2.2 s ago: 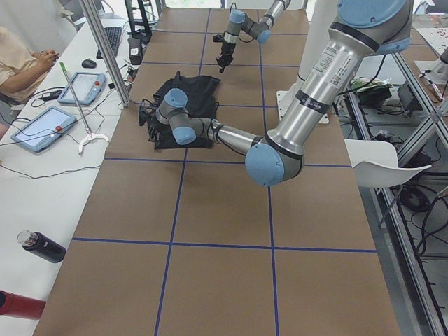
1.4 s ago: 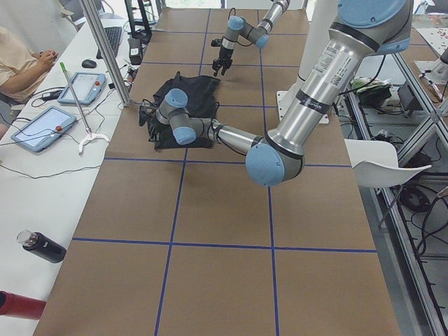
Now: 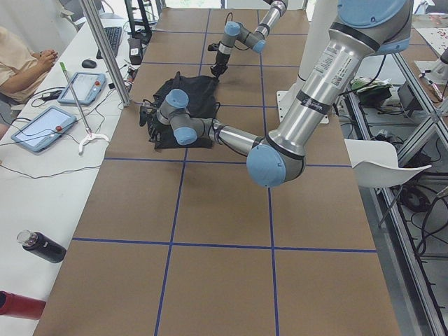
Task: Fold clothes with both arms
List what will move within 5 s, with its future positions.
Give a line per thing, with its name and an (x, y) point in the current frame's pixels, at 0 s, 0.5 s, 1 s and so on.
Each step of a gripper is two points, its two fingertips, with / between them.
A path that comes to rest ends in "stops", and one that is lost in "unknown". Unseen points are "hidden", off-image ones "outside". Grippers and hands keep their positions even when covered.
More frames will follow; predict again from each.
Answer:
black shirt: (186, 111) (195, 105) (204, 99) (218, 95) (232, 94) stops
robot's left gripper: (151, 141)/(151, 133) (151, 140)/(151, 133) (151, 140)/(151, 132) (157, 131)/(157, 123) (165, 125)/(165, 117) (180, 122)/(179, 113) (208, 120)/(206, 112) (223, 127)/(220, 121) (227, 131)/(223, 124) (227, 132)/(225, 126) (226, 129)/(226, 129)
robot's right gripper: (214, 81)/(216, 80) (216, 77)/(216, 77) (232, 62)/(233, 62) (262, 65)/(262, 65) (279, 69)/(280, 67) (269, 63)/(275, 59) (245, 61)/(252, 60) (227, 65)/(236, 64) (225, 65)/(234, 64) (223, 64)/(233, 63) (222, 62)/(232, 62)

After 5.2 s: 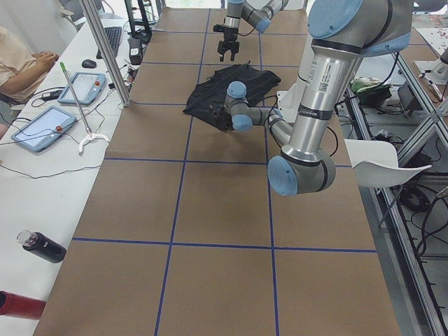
black shirt: (232, 94) (226, 96) (220, 97) (212, 99) (205, 101) stops
robot's left gripper: (226, 127)/(226, 127) (215, 122)/(215, 122) (177, 118)/(177, 118) (155, 103)/(155, 103) (150, 100)/(150, 99) (150, 112)/(149, 102) (161, 120)/(161, 110) (165, 124)/(165, 114) (167, 128)/(167, 118) (172, 130)/(172, 120) (173, 130)/(172, 120)
robot's right gripper: (222, 62)/(232, 61) (221, 61)/(231, 60) (219, 58)/(229, 58) (219, 57)/(229, 57) (216, 56)/(226, 56) (212, 59)/(222, 60) (225, 77)/(232, 74) (242, 87)/(241, 81) (248, 93)/(245, 87) (249, 95)/(245, 89) (249, 94)/(247, 90)

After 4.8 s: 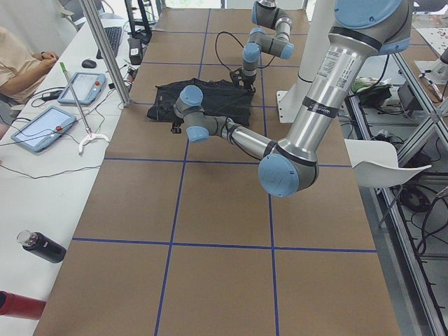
robot's right gripper: (249, 95)/(246, 89) (250, 94)/(248, 91) (251, 95)/(249, 91) (252, 94)/(250, 91) (250, 91)/(250, 90) (255, 81)/(255, 81) (255, 83)/(255, 83) (248, 84)/(250, 77) (243, 85)/(249, 80) (245, 87)/(252, 83) (246, 87)/(252, 84)

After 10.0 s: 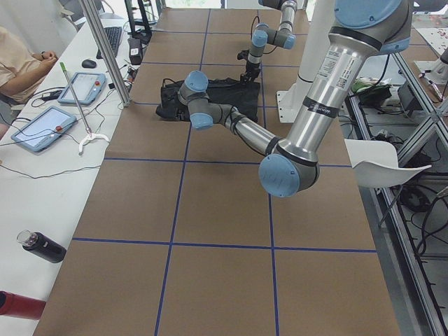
robot's left gripper: (176, 118)/(175, 108) (176, 117)/(175, 107) (176, 116)/(175, 106) (176, 116)/(175, 105) (178, 113)/(177, 103) (205, 104)/(201, 93) (238, 115)/(233, 105) (252, 123)/(246, 114) (256, 123)/(251, 115) (258, 122)/(254, 116) (256, 118)/(256, 118)

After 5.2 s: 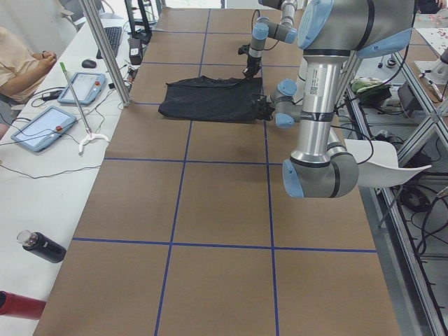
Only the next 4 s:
black shirt: (211, 100) (211, 98) (211, 95) (207, 96) (202, 97) stops
robot's left gripper: (256, 117)/(256, 116) (262, 96)/(262, 96) (252, 77)/(252, 77) (219, 85)/(219, 84) (193, 97)/(193, 96) (170, 113)/(166, 104) (170, 112)/(164, 96) (168, 109)/(162, 93) (162, 115)/(157, 98)
robot's right gripper: (249, 82)/(249, 82) (250, 75)/(251, 74) (239, 63)/(240, 63) (212, 62)/(213, 62) (191, 70)/(192, 69) (168, 74)/(175, 71) (165, 69)/(176, 65) (184, 77)/(192, 75) (209, 92)/(209, 92)

